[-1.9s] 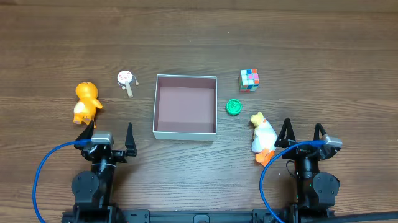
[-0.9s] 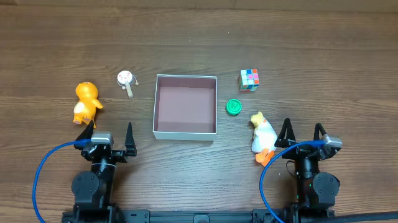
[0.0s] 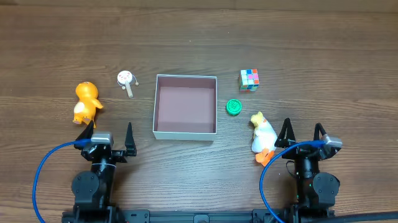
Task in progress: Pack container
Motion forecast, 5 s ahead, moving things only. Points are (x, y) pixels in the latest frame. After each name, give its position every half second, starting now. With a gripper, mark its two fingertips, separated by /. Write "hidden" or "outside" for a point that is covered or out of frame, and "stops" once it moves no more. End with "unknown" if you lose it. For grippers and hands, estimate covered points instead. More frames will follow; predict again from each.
right gripper: (287, 118)/(318, 123) (287, 118)/(318, 123) (287, 118)/(318, 123) (287, 118)/(318, 123) (289, 118)/(321, 123) (295, 115)/(328, 120) (302, 83)/(336, 86) (280, 66)/(318, 68) (251, 80)/(288, 81) (239, 79)/(273, 79) (241, 74)/(273, 74)

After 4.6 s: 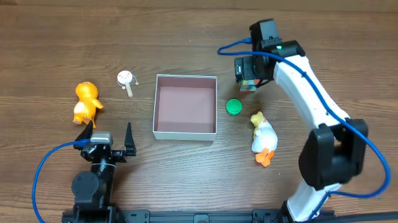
multicolored puzzle cube: (249, 80) (249, 80) (249, 80) (249, 80) (249, 80) (249, 80) (249, 80) (248, 76) (230, 71) (214, 73) (202, 86)
right gripper: (238, 76)/(272, 76) (241, 74)/(273, 74) (234, 75)/(266, 75) (234, 79)/(265, 79) (235, 81)/(264, 81) (238, 82)/(262, 82) (240, 81)/(259, 81) (240, 76)/(258, 76) (221, 69)/(241, 70) (205, 70)/(225, 71) (193, 84)/(212, 84)

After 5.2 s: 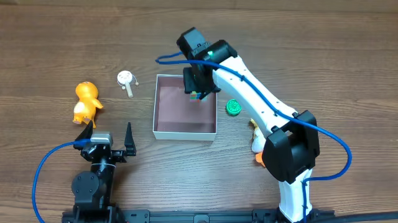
multicolored puzzle cube: (197, 91) (200, 92) (203, 94) (206, 95) (206, 95) (206, 95) (206, 95) (206, 95) (206, 95) hidden hidden
white plush duck: (264, 138) (264, 138) (264, 138) (264, 138) (264, 138) (264, 138) (264, 138) (262, 132) (241, 102) (186, 91) (192, 117)
right gripper: (188, 90)/(207, 90) (188, 89)/(210, 89) (188, 89)/(213, 88) (188, 88)/(216, 87) (225, 71)/(264, 71) (261, 103)/(299, 100) (250, 138)/(281, 132) (248, 135)/(276, 129) (234, 107)/(254, 100) (183, 98)/(200, 84) (187, 122)/(197, 102)

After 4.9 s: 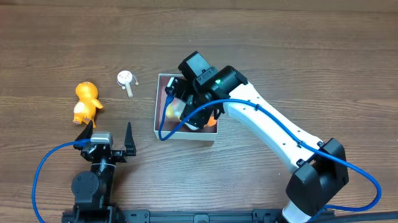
right gripper: (189, 126)/(197, 107) (181, 105)/(197, 82) (184, 112)/(198, 95) (187, 119)/(199, 108) (190, 90)/(205, 81) (216, 67)/(238, 68) (231, 61)/(264, 84) (244, 87)/(258, 116) (228, 90)/(244, 120) stops

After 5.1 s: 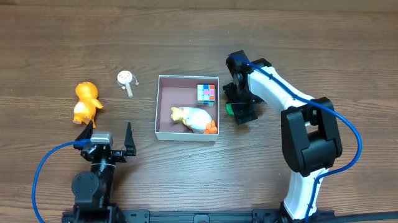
round green cap: (234, 107) (234, 110) (241, 82) hidden hidden (183, 99) (181, 100) hidden hidden hidden hidden
right gripper: (228, 91)/(243, 121) (231, 102)/(239, 116) (236, 72)/(248, 89) (182, 69)/(198, 71) (180, 83)/(195, 84) (178, 96)/(192, 97) (177, 71)/(195, 71) (175, 74)/(194, 72) (173, 96)/(191, 91) (173, 108)/(189, 102) (174, 106)/(190, 101)

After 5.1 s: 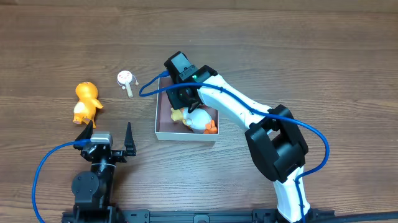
left gripper: (91, 121)/(129, 123) (91, 121)/(129, 123) (91, 121)/(129, 123) (91, 121)/(129, 123) (91, 121)/(129, 123) (88, 120)/(127, 121) (78, 102)/(121, 105) (58, 58)/(105, 62) (50, 46)/(91, 46) (64, 79)/(99, 80) (73, 99)/(103, 101)
right gripper: (175, 105)/(190, 100) (179, 104)/(195, 98) (177, 97)/(194, 92) (202, 57)/(221, 55) (294, 31)/(330, 45) (293, 38)/(328, 52) (292, 42)/(328, 56) stops

